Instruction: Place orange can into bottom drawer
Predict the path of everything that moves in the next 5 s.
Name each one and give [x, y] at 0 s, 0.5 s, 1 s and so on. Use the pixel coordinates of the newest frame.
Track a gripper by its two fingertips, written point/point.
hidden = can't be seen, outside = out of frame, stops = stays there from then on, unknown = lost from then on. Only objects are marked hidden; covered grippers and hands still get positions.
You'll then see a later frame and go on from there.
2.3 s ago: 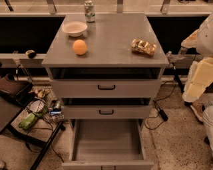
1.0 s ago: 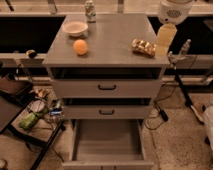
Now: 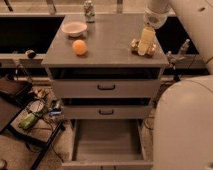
orange can: [144, 47] [144, 47] [144, 47] [141, 49] [141, 49] [151, 46] [167, 44] [165, 60] [159, 89] [156, 105] [153, 121]
robot gripper: [141, 54]/[147, 33] [136, 56]/[144, 36] [133, 57]/[141, 39] [133, 57]/[140, 44] [133, 56]/[139, 44] [142, 53]/[148, 40] [156, 51]/[163, 38] [153, 66]/[162, 54] [146, 94]/[156, 84] [145, 109]/[153, 100] [143, 123]/[151, 116]

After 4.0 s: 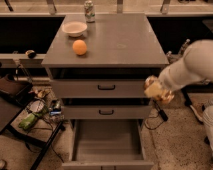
orange can: [159, 89] [156, 105] [153, 121] [147, 133] [128, 140] [111, 143] [99, 148] [97, 151] [96, 151] [96, 151] [94, 152]
robot gripper: [146, 94]/[156, 84] [145, 109]/[153, 100] [143, 123]/[151, 116] [138, 134]/[145, 128] [119, 140]/[126, 136] [103, 142]/[110, 139] [92, 148]/[98, 145] [91, 150]/[97, 147] [90, 151]/[97, 148] [89, 152]/[97, 148] [84, 151]/[97, 145]

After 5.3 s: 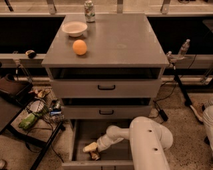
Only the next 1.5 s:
robot gripper: [84, 150]/[97, 145] [84, 150]/[97, 144] [93, 144]/[103, 139] [105, 141]/[113, 136]

